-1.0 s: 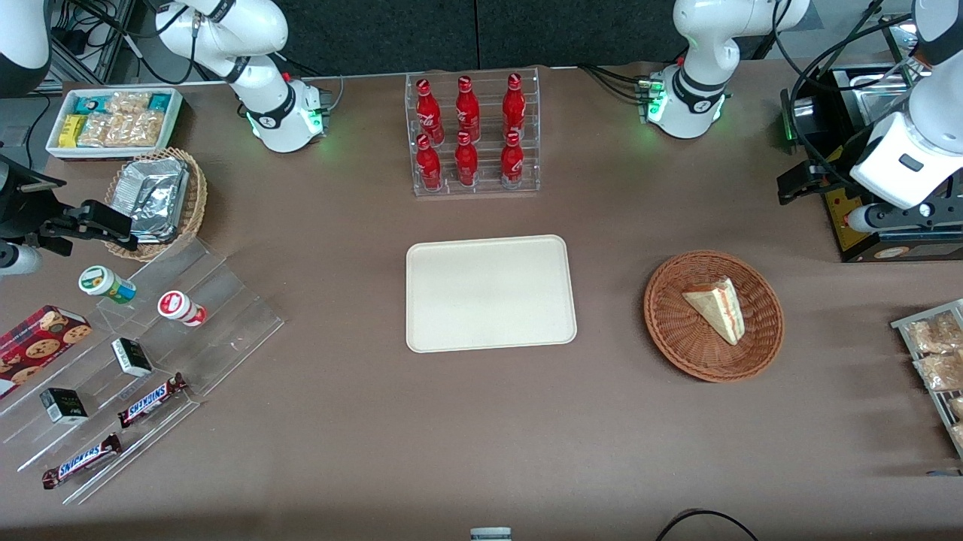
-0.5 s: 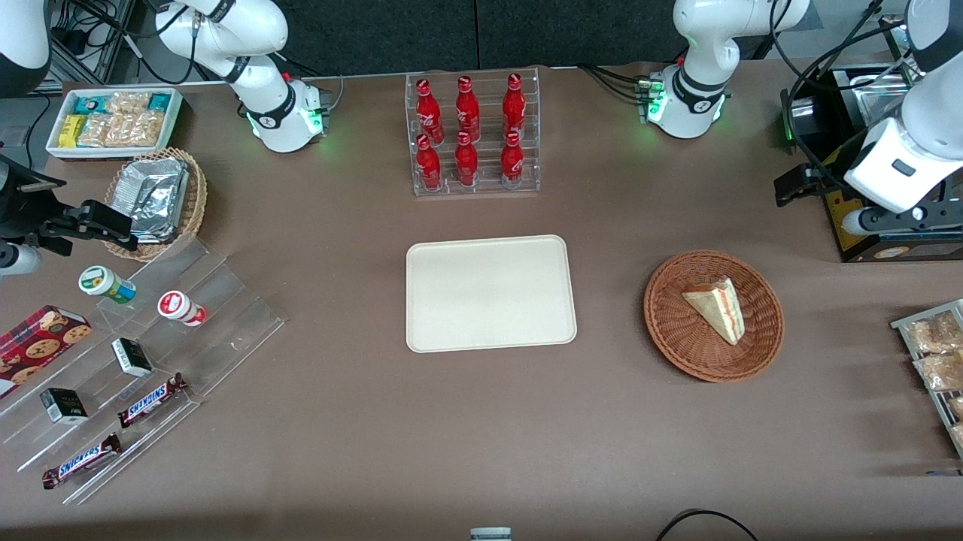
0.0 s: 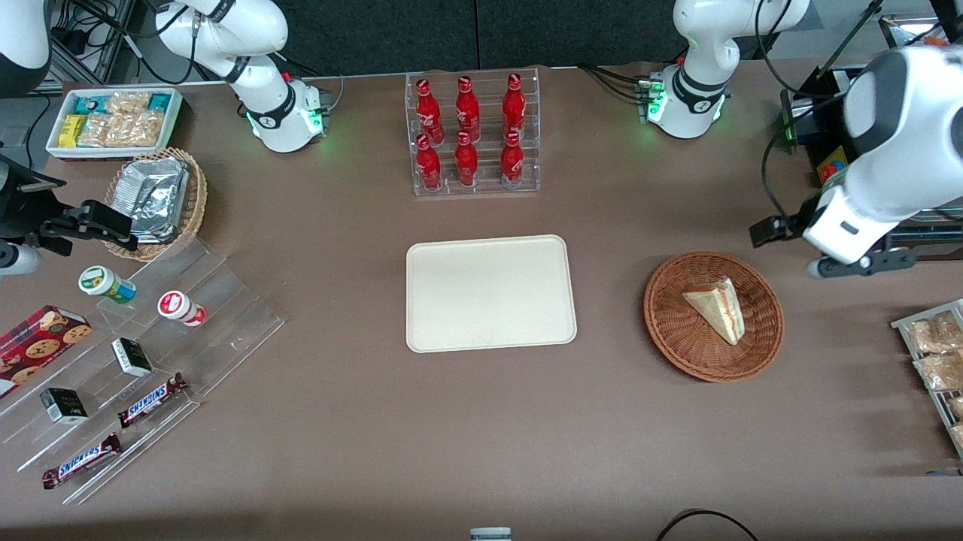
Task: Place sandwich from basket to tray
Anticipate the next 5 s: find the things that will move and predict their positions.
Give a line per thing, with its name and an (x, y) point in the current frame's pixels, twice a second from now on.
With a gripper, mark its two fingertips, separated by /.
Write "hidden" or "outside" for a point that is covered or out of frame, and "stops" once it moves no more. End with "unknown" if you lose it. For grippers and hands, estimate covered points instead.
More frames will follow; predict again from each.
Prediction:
triangular sandwich: (718, 308) (718, 308) (718, 308) (718, 308) (713, 307) (701, 305) (688, 302) (613, 301) (551, 298) (515, 293) (499, 289)
gripper: (757, 242)/(810, 235) (731, 282)/(771, 265) (721, 304)/(754, 279) (710, 306)/(740, 281) (708, 303)/(727, 287) (719, 297)/(727, 290) (685, 288)/(691, 284) (601, 276)/(608, 273) (543, 278)/(550, 276) (509, 276)/(516, 275) (496, 272)/(503, 271)

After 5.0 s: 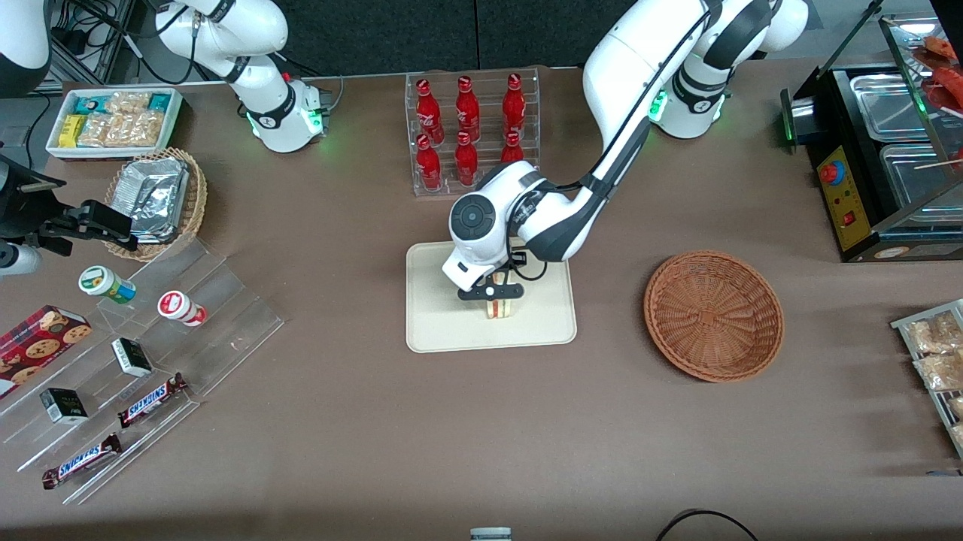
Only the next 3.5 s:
gripper: (496, 272)/(503, 271) (497, 274)/(507, 273) (483, 275)/(520, 273) (489, 280)/(530, 276) (554, 300)/(599, 290) (613, 299)/(662, 290) (697, 261)/(751, 257) (754, 200)/(813, 201)

